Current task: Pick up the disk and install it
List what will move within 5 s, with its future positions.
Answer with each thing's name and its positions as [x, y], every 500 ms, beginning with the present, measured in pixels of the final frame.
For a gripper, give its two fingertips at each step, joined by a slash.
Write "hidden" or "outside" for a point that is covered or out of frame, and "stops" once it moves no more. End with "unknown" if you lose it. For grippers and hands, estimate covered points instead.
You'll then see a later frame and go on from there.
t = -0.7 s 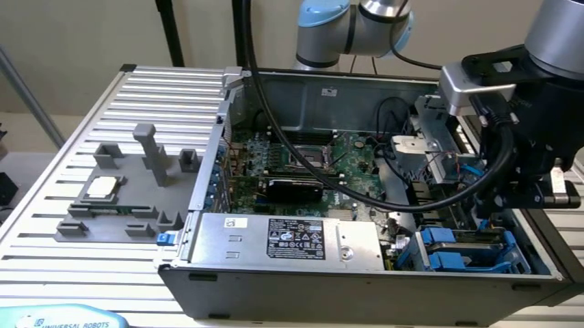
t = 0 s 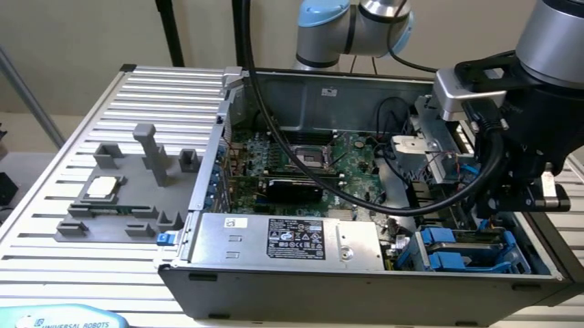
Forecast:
black robot gripper: [480, 219]/[473, 200] [476, 220]/[469, 202] [473, 222]/[465, 204] [470, 224]/[463, 206] [467, 227]/[460, 209] [469, 230]/[461, 212] [470, 233]/[463, 215] [471, 236]/[463, 218] [470, 239]/[463, 221] stops

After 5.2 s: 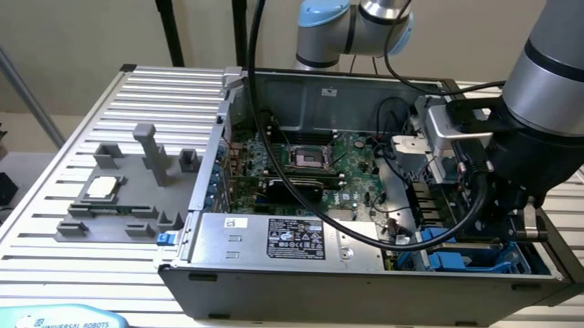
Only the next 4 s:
black robot gripper: [470, 242]/[463, 224] [469, 244]/[461, 225] [468, 244]/[461, 226] [467, 245]/[460, 227] [467, 246]/[460, 228] [469, 245]/[461, 227] [461, 244]/[454, 225] [457, 242]/[449, 224] [454, 241]/[446, 223]

